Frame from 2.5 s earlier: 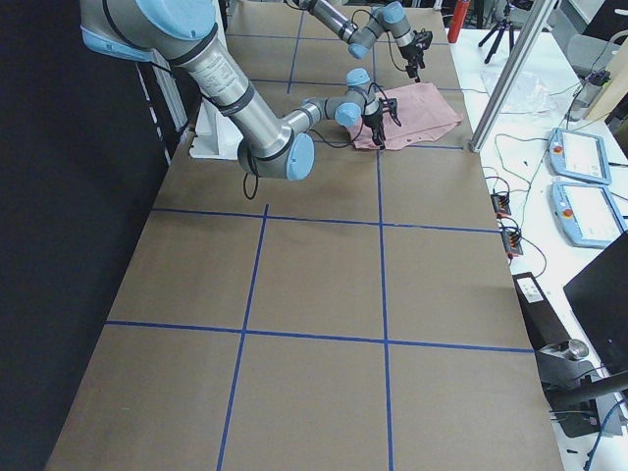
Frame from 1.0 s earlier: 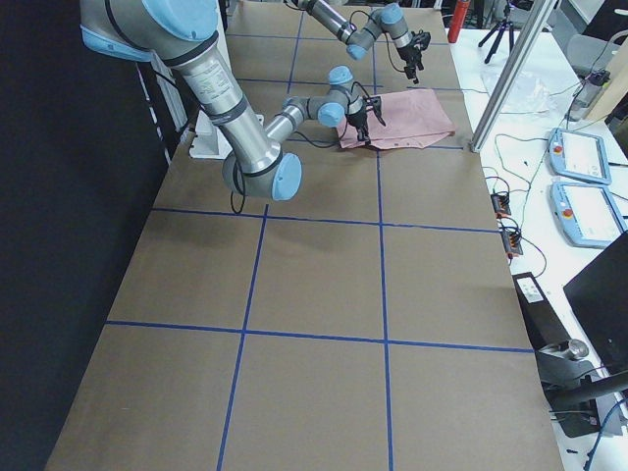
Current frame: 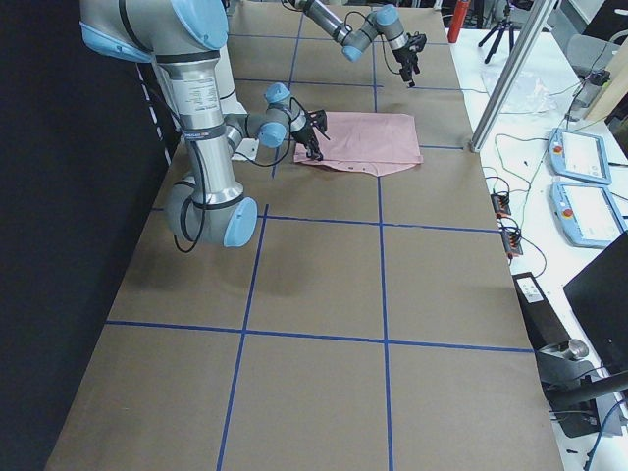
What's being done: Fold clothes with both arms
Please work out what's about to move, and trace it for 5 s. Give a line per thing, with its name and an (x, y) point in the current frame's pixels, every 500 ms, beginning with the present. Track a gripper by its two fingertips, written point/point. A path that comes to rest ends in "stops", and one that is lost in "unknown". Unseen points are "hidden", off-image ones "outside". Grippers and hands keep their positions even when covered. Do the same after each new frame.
robot's left gripper: (417, 76)/(412, 88) (393, 86)/(388, 95) (341, 99)/(337, 104) (310, 106)/(309, 112) (306, 111)/(307, 114) (303, 112)/(303, 116) (300, 114)/(301, 117) stops
robot's right gripper: (321, 159)/(321, 161) (315, 151)/(315, 166) (313, 144)/(314, 162) (313, 143)/(314, 161) (313, 142)/(314, 160) (313, 142)/(314, 160) (314, 142)/(314, 160) (314, 142)/(314, 160) (313, 142)/(314, 160) (314, 133)/(313, 150) (310, 141)/(306, 153)

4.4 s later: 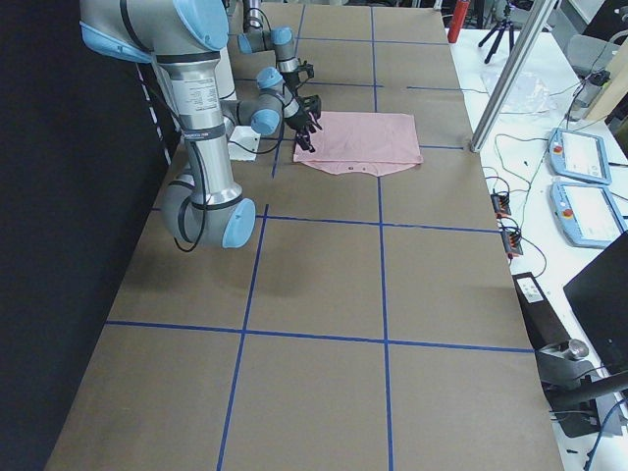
pink shirt: (360, 141) (360, 141) (360, 141) (360, 141) (360, 141) (360, 141) (360, 141) (360, 141) (360, 141) (347, 140) (331, 139)
robot's left gripper: (299, 116)/(299, 116) (299, 116)/(299, 116) (299, 116)/(299, 116) (299, 116)/(299, 116) (299, 116)/(299, 116) (299, 116)/(299, 116) (299, 116)/(299, 116) (299, 116)/(299, 116) (299, 116)/(299, 116) (295, 105)/(295, 106) (282, 74)/(282, 74)
robot's right gripper: (314, 134)/(314, 152) (310, 139)/(306, 152) (309, 144)/(305, 156) (305, 147)/(301, 158) (305, 150)/(301, 161) (305, 152)/(301, 161) (305, 153)/(301, 162) (304, 157)/(303, 159) (304, 158)/(304, 158) (303, 147)/(303, 147) (287, 119)/(287, 119)

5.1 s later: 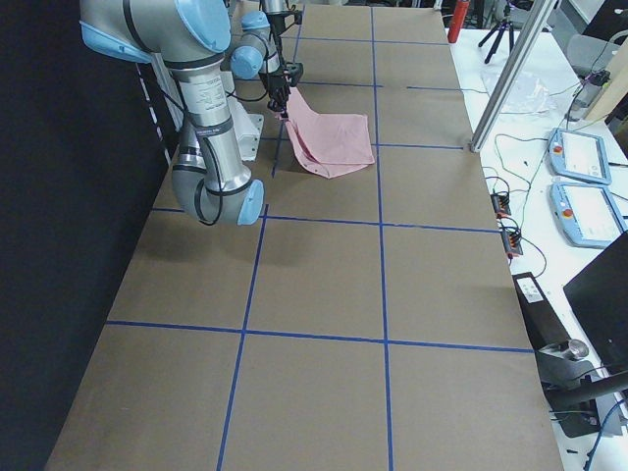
robot's left gripper: (281, 72)/(281, 72) (289, 82)/(288, 82) (318, 92)/(318, 92) (357, 102)/(357, 103) (377, 90)/(374, 101) (375, 69)/(369, 79) (376, 19)/(366, 31) outside/(362, 8) outside outside outside
robot's right gripper: (286, 118)/(286, 118) (292, 124)/(291, 124) (322, 136)/(322, 137) (353, 143)/(352, 146) (378, 133)/(376, 147) (388, 139)/(390, 155) (390, 166)/(399, 186) (368, 238)/(377, 263) (333, 290)/(336, 322) (320, 301)/(321, 335) (319, 303)/(320, 337)

